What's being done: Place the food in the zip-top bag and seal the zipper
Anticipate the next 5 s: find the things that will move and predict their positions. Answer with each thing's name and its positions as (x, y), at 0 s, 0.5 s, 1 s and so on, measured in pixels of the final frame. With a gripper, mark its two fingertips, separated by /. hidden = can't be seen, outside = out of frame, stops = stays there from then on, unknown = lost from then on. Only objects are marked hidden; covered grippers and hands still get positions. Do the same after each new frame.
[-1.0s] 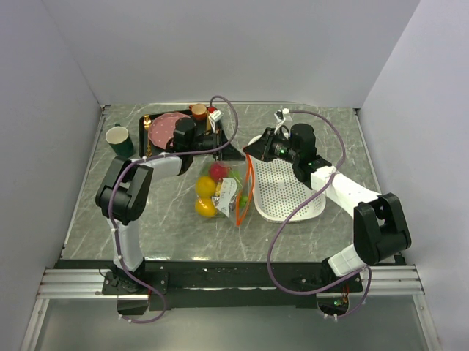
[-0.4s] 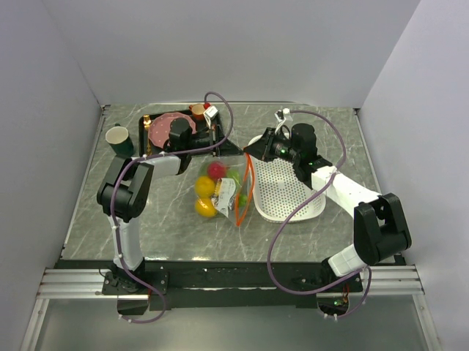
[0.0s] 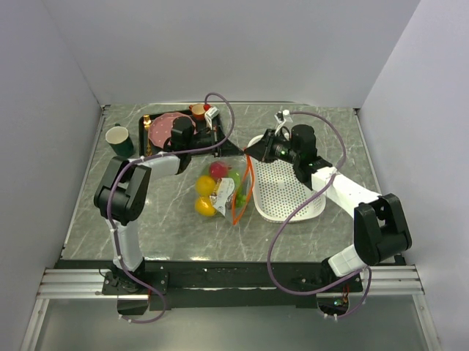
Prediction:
clear zip-top bag of fruit with orange zipper: (224, 187) (225, 185) (226, 183) (226, 181) (224, 181) (222, 179) (221, 176) (218, 172) (213, 167) (210, 167) (206, 167)
robot's left gripper: (243, 153)/(243, 153) (240, 148)/(240, 148) (237, 145)/(237, 145) (235, 144)/(235, 144) (232, 141)/(232, 141) (228, 139)/(228, 139) (220, 134)/(220, 133) (211, 131)/(211, 131) (202, 127)/(202, 127) stops
robot's right gripper: (245, 151)/(246, 150) (247, 156)/(249, 156) (248, 159)/(249, 158) (247, 162)/(248, 162) (245, 166)/(247, 166) (245, 171)/(246, 171) (244, 173)/(245, 173) (244, 177)/(245, 177) (245, 183)/(246, 183) (243, 188)/(244, 188) (239, 197)/(240, 197)

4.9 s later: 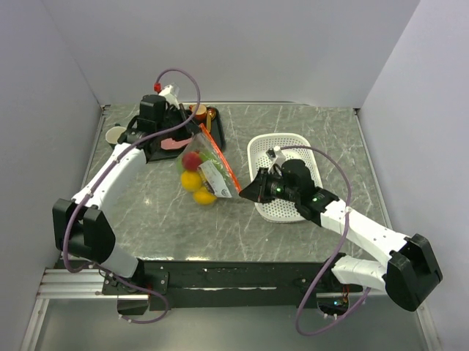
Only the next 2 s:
clear zip-top bag of fruit with orange zipper: (207, 167) (199, 168) (177, 177) (205, 183) (206, 183)
robot's left gripper: (200, 129)/(200, 129) (187, 129)/(187, 129) (179, 134)/(181, 134) (182, 154)/(205, 149) (173, 149)/(196, 143)
robot's right gripper: (240, 194)/(241, 194) (218, 198)/(219, 197) (205, 204)/(209, 202) (249, 180)/(271, 183) (281, 158)/(305, 166)

